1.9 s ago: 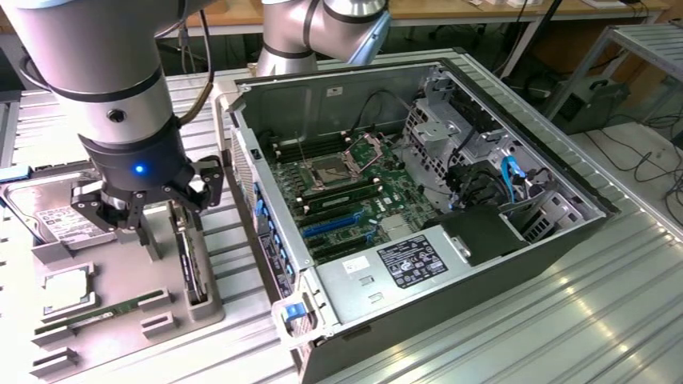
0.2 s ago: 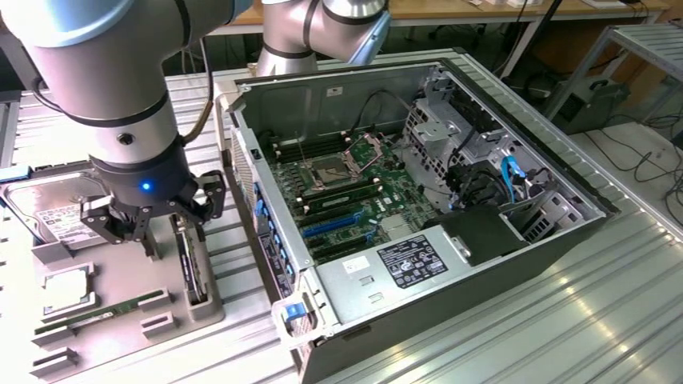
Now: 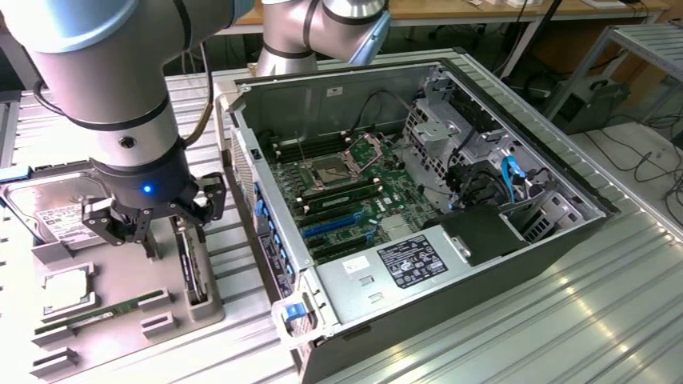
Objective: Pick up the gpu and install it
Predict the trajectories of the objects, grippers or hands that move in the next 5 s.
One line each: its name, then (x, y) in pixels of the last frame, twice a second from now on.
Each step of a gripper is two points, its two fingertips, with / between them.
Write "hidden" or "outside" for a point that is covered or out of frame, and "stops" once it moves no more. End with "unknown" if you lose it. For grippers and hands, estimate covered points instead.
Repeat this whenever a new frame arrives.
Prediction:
gripper: (200, 239)/(154, 251) (201, 242)/(156, 255) (202, 246)/(157, 258) (204, 248)/(160, 260) (206, 251)/(163, 263) (208, 255)/(165, 267) (208, 255)/(165, 267) (209, 256)/(166, 268) (209, 257)/(167, 268) (204, 259)/(173, 268) (204, 259)/(173, 268)

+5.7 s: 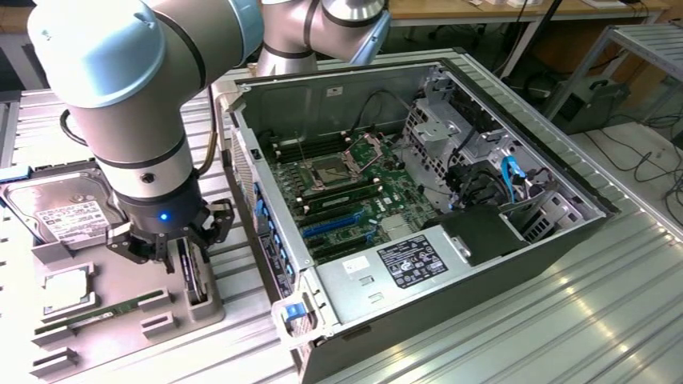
graphics card: (189, 263) (189, 263) (186, 256) (180, 244) (176, 236) (175, 233) (174, 229) (173, 225) (172, 222) (170, 219) (169, 215)
gripper: (204, 259)/(173, 268) (199, 261)/(179, 266) (197, 262)/(183, 266) (191, 243)/(176, 247) (187, 231)/(171, 235) (186, 228)/(170, 232) (185, 225)/(169, 229) (184, 221)/(168, 225) (184, 218)/(166, 222) (183, 215)/(165, 219) (181, 212)/(164, 216)

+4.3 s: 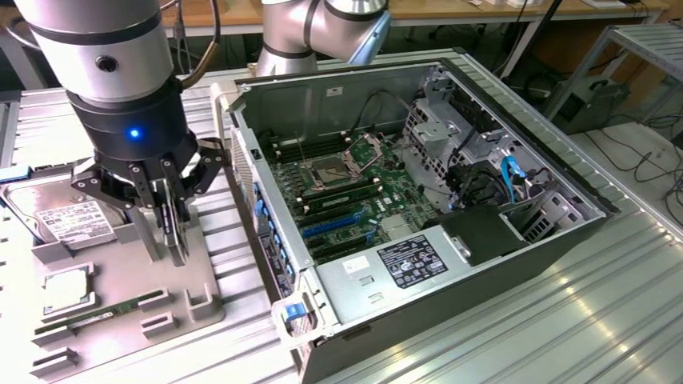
graphics card: (171, 221) (169, 217) (168, 213) (168, 210) (166, 206) (164, 202) (163, 196) (161, 191) (159, 185) (157, 179) (156, 173)
gripper: (183, 217)/(166, 221) (182, 213)/(164, 217) (181, 210)/(163, 214) (180, 207)/(162, 211) (179, 204)/(161, 208) (178, 200)/(160, 204) (176, 195)/(158, 199) (175, 190)/(156, 194) (173, 185)/(154, 189) (171, 179)/(152, 183) (170, 174)/(150, 178)

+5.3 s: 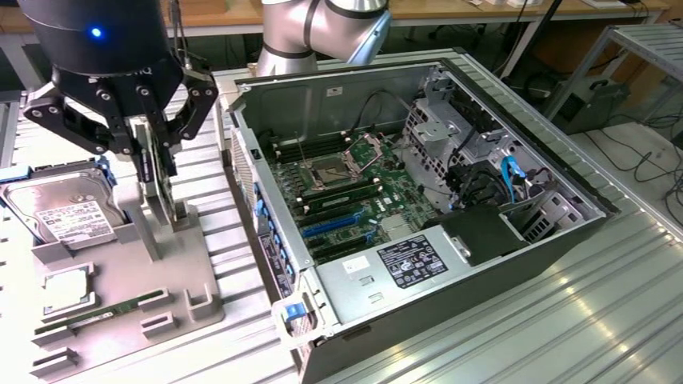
graphics card: (155, 170) (152, 161) (148, 152) (144, 143) (140, 127) (136, 118) (132, 106) (127, 93) (124, 81) (124, 83) (130, 86)
gripper: (169, 170)/(148, 174) (166, 162)/(145, 166) (163, 154)/(142, 157) (161, 145)/(139, 149) (157, 134)/(134, 137) (154, 124)/(130, 127) (151, 113)/(126, 116) (147, 100)/(121, 103) (143, 86)/(116, 89) (143, 88)/(117, 91) (147, 96)/(122, 99)

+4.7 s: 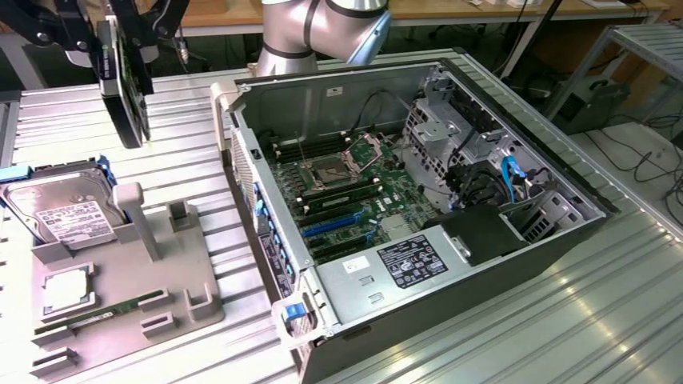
graphics card: (124, 83) (134, 88) (151, 84) (166, 80) (175, 78) (183, 77) (191, 75) (198, 74) (206, 73) (213, 72) (220, 71)
gripper: (144, 92)/(118, 95) (152, 96)/(127, 99) (170, 94)/(145, 97) (182, 93)/(158, 96) (190, 92)/(166, 95) (195, 91)/(172, 94) (201, 91)/(177, 93) (208, 90)/(185, 92) (218, 88)/(196, 91) (224, 88)/(202, 90) (231, 87)/(209, 89)

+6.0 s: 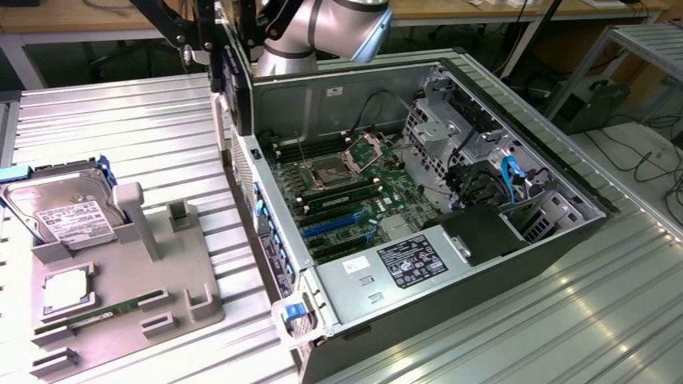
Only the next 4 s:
graphics card: (235, 69) (239, 69) (243, 69) (246, 69) (250, 70) (255, 70) (259, 70) (265, 69) (269, 69)
gripper: (243, 85)/(222, 88) (247, 85)/(225, 87) (249, 84)/(228, 87) (252, 84)/(231, 87) (256, 84)/(235, 86) (259, 83)/(239, 86) (264, 83)/(243, 85) (269, 82)/(249, 84) (273, 82)/(253, 84)

